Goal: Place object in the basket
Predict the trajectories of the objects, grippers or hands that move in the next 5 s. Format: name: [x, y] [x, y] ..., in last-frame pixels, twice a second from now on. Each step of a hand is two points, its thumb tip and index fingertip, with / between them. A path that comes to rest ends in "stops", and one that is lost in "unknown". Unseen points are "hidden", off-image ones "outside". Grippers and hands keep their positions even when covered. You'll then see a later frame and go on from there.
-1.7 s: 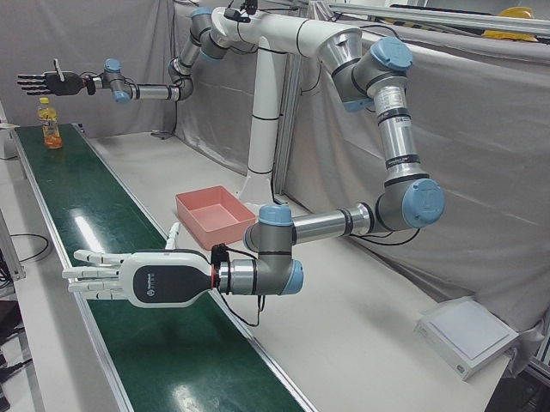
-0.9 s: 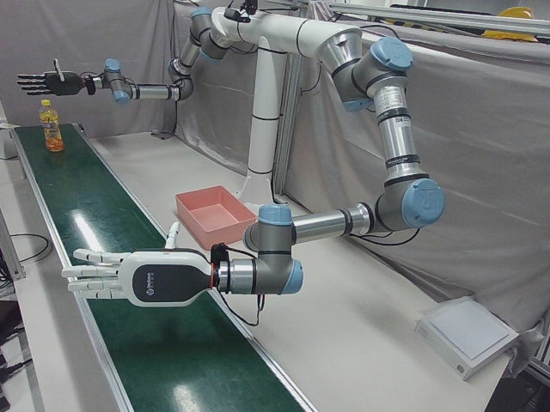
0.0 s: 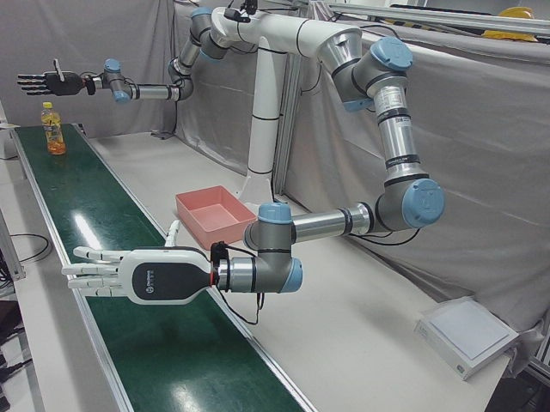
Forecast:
yellow-capped drink bottle: [53, 130] [54, 131] [55, 133] [56, 135] [57, 137] [58, 138] [60, 140] [61, 142] [62, 144] [63, 146] [65, 148]

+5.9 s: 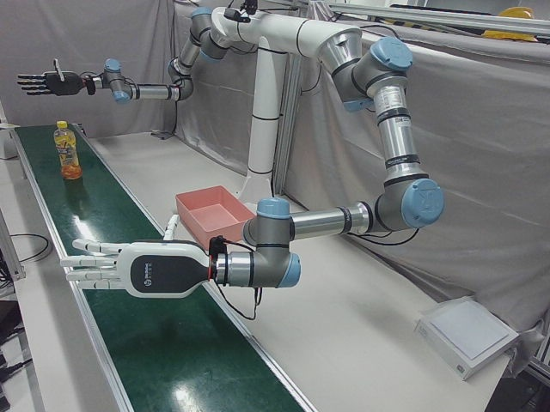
yellow-capped drink bottle: [67, 151] [69, 154] [70, 156] [72, 158] [73, 160] [74, 163] [76, 165] [78, 168] [80, 171] [81, 173] [83, 176]

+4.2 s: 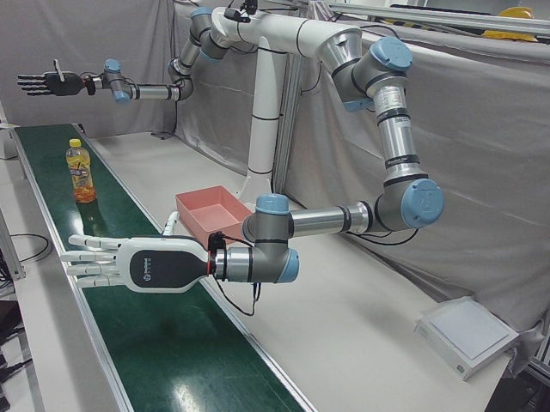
yellow-capped drink bottle: [81, 172] [82, 174] [84, 177] [86, 180] [87, 183] [89, 186] [91, 190] [93, 193] [95, 196] [97, 199] [99, 202]
right robot hand: [176, 213]/[70, 239] [175, 214]/[70, 240] [173, 214]/[71, 239] [170, 214]/[73, 238] [161, 201]/[69, 223] [152, 191]/[65, 211] [147, 191]/[61, 212] [142, 192]/[57, 213] [140, 189]/[58, 207] [138, 184]/[61, 201] [131, 179]/[68, 191]

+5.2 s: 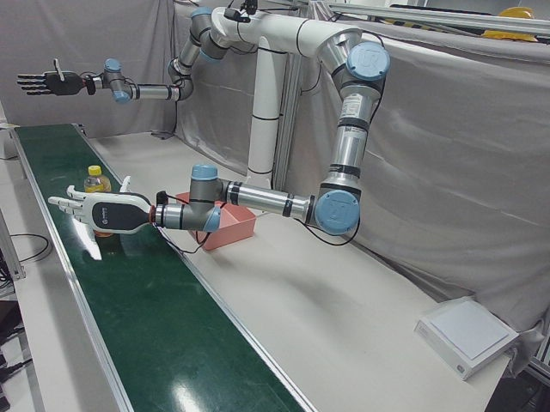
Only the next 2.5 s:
yellow-capped drink bottle: [100, 203] [105, 190] [112, 177] [153, 172] [169, 174] [185, 176]
right robot hand: [129, 178]/[70, 188] [127, 171]/[78, 176] [126, 164]/[87, 165] [165, 161]/[131, 162] [181, 161]/[147, 165] [198, 162]/[162, 168]

